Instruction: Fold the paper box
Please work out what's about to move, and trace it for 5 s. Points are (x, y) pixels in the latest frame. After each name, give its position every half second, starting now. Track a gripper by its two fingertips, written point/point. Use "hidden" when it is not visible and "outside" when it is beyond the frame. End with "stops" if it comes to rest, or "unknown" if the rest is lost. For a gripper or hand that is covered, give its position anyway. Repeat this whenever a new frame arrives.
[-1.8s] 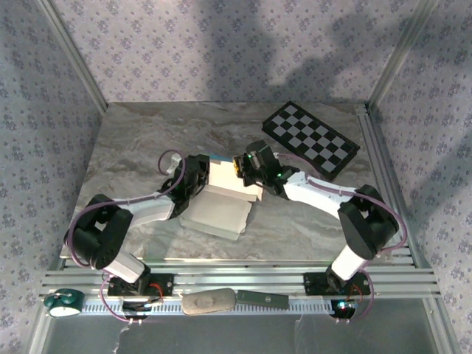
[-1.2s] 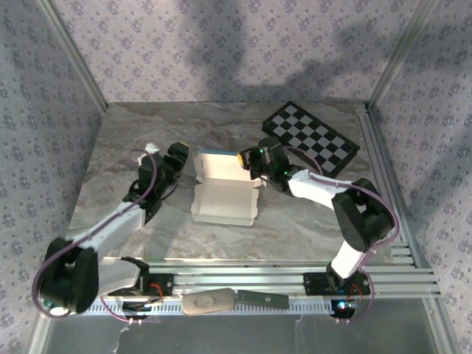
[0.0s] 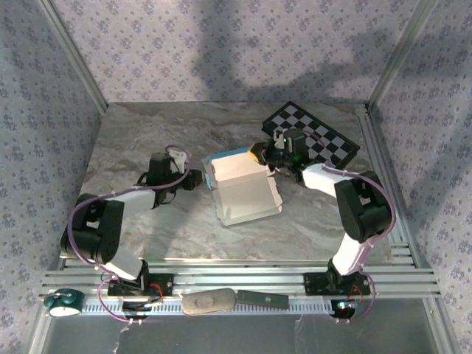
white and blue paper box: (242, 185) (244, 185) (246, 185) (246, 185) (245, 185) (244, 185) (242, 184) (240, 184) (238, 185) (236, 186) (233, 179)
robot's left gripper: (198, 174)/(202, 174) (205, 168)/(210, 169) (210, 170)/(215, 171) (214, 168)/(219, 170) (213, 168)/(217, 169) (213, 165)/(214, 165) (214, 164)/(214, 164) (209, 163)/(212, 163) (210, 164)/(211, 164) stops

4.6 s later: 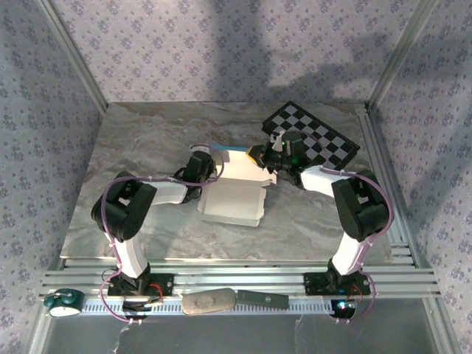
white and blue paper box: (236, 186) (233, 177) (229, 177) (225, 182) (223, 189) (226, 189) (229, 187) (229, 187) (233, 184) (238, 183) (241, 182)
robot's left gripper: (206, 164)/(210, 164) (206, 165)/(206, 165) (195, 175)/(196, 175) (195, 175)/(195, 175) (193, 173)/(194, 173) (197, 164)/(198, 164) (198, 164)/(199, 164) (198, 162)/(199, 162) (188, 157)/(198, 158) (193, 161)/(203, 163) (201, 161)/(211, 164)
robot's right gripper: (247, 153)/(247, 153) (244, 155)/(244, 155) (245, 159)/(245, 159) (249, 154)/(252, 157) (247, 154)/(253, 162) (235, 147)/(236, 163) (235, 136)/(234, 150) (234, 143)/(234, 147) (237, 145)/(237, 145) (239, 146)/(239, 146) (241, 145)/(241, 145)

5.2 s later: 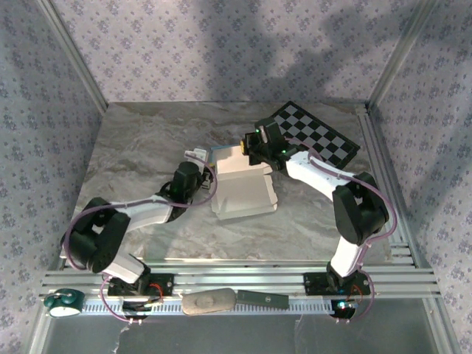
white and blue paper box: (242, 182) (241, 183) (239, 181) (235, 180) (232, 182) (229, 181) (229, 180) (230, 178) (231, 176) (231, 176) (223, 160)
robot's left gripper: (200, 163)/(210, 165) (199, 165)/(211, 167) (203, 163)/(212, 164) (206, 165)/(206, 165) (204, 165)/(204, 165) (201, 165)/(201, 165) (195, 153)/(195, 153) (199, 155)/(199, 155) (200, 157)/(200, 157) (199, 159)/(199, 159) (186, 154)/(187, 153)
robot's right gripper: (242, 145)/(242, 145) (242, 146)/(242, 146) (241, 145)/(241, 145) (237, 149)/(237, 149) (234, 151)/(234, 151) (238, 153)/(241, 161) (274, 129)/(279, 136) (259, 138)/(265, 144) (256, 140)/(261, 146) (257, 142)/(257, 142) (285, 134)/(292, 142)

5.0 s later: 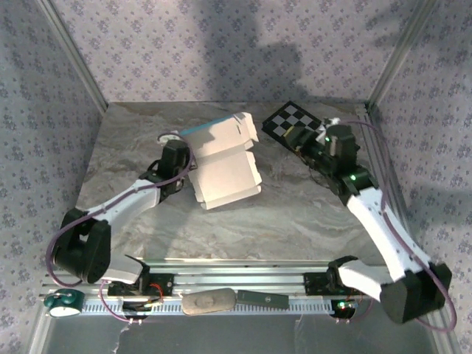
white and blue paper box: (223, 160) (214, 151) (218, 152) (221, 153) (224, 155) (222, 157) (223, 160) (227, 165) (229, 168) stops
robot's left gripper: (186, 153)/(186, 153) (180, 152)/(180, 152) (187, 155)/(187, 155) (188, 156)/(188, 156) (192, 158)/(192, 158) (193, 159)/(193, 158) (187, 154)/(187, 153) (196, 157)/(196, 157) (202, 161)/(202, 161) stops
robot's right gripper: (286, 134)/(293, 143) (278, 153)/(282, 159) (254, 134)/(259, 141) (244, 132)/(249, 139) (241, 133)/(245, 138) (244, 142)/(244, 142) (246, 137)/(257, 139) (273, 121)/(278, 122) (261, 133)/(263, 133) (274, 131)/(277, 130) (264, 138)/(266, 138)

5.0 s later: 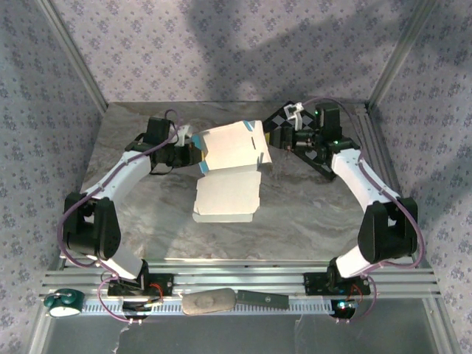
robot's right gripper: (264, 138)/(266, 138) (255, 142)/(257, 142) (254, 146)/(257, 145) (251, 148)/(254, 147) (250, 148)/(254, 146) (248, 150)/(254, 146) (246, 147)/(253, 144) (247, 146)/(255, 143) (252, 144)/(259, 142) (260, 143)/(262, 142) (263, 143)/(263, 143)

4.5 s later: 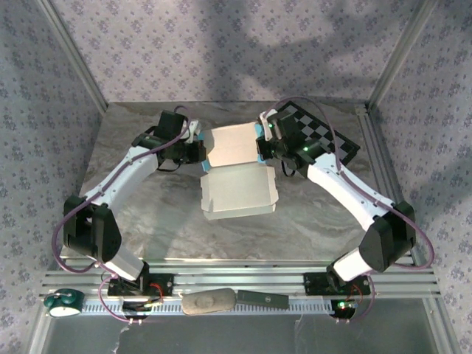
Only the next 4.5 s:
white and blue paper box: (237, 171) (238, 172) (240, 173) (243, 173) (243, 176) (243, 179) stops
robot's left gripper: (205, 156)/(206, 156) (206, 157)/(206, 157) (208, 157)/(208, 157) (209, 157)/(209, 157) (211, 160)/(211, 160) (211, 162)/(212, 162) stops
robot's right gripper: (260, 143)/(262, 142) (263, 143)/(263, 143) (262, 144)/(266, 143) (263, 144)/(267, 143) (266, 145)/(266, 145) (264, 151)/(267, 150) stops

